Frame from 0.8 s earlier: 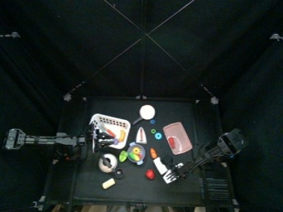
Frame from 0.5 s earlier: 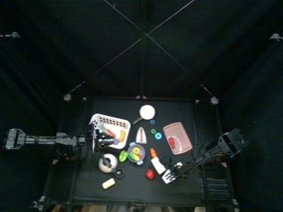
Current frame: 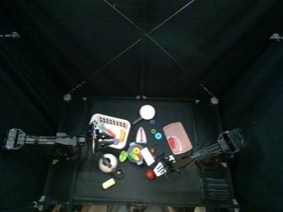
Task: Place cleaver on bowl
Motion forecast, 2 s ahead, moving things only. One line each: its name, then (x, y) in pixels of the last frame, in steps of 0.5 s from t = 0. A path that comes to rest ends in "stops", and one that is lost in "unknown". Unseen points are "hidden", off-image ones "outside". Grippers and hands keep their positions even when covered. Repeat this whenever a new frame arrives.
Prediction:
white toy cleaver: (151, 162) (145, 157) (139, 152) stops
robot's right gripper: (159, 167) (148, 158) (144, 157) stops

